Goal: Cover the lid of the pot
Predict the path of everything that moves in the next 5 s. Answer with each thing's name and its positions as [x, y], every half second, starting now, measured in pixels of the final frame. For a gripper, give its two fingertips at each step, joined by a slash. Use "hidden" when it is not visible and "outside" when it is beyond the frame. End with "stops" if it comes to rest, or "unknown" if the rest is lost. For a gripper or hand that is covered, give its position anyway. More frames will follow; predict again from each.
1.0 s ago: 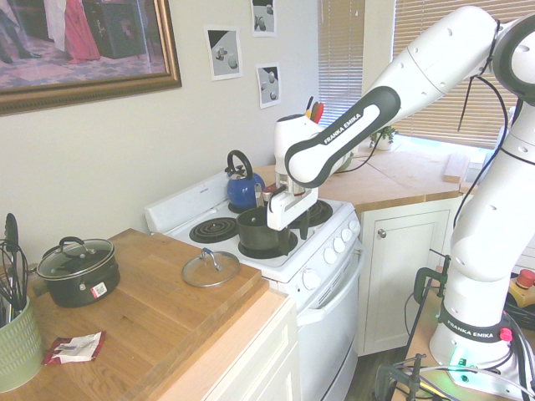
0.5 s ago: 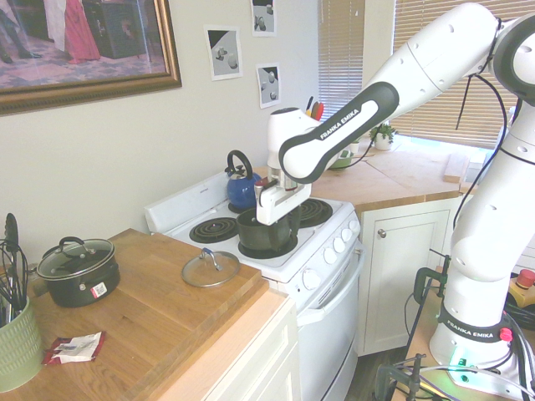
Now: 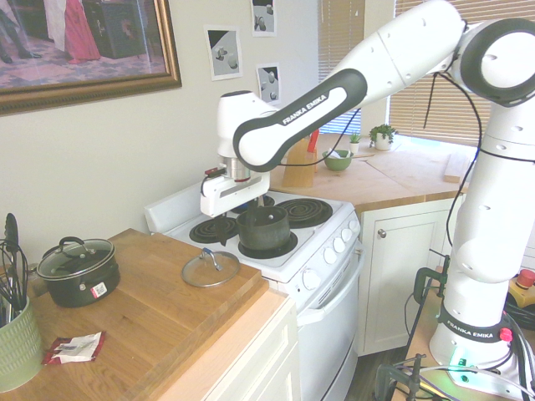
glass lid with metal handle: [211, 268] [211, 268] [211, 268] [211, 268] [211, 268] [211, 267] [213, 266] [210, 241] [220, 210] [240, 199] [259, 207]
robot gripper: [224, 246]/[252, 230] [204, 256]/[231, 242] [195, 263]/[221, 248] [198, 265]/[224, 249] [201, 265]/[219, 253] [206, 261]/[215, 255] [208, 259]/[215, 254] [206, 234]/[213, 230] [215, 201]/[222, 199] [237, 191]/[243, 188] [254, 200]/[261, 197]

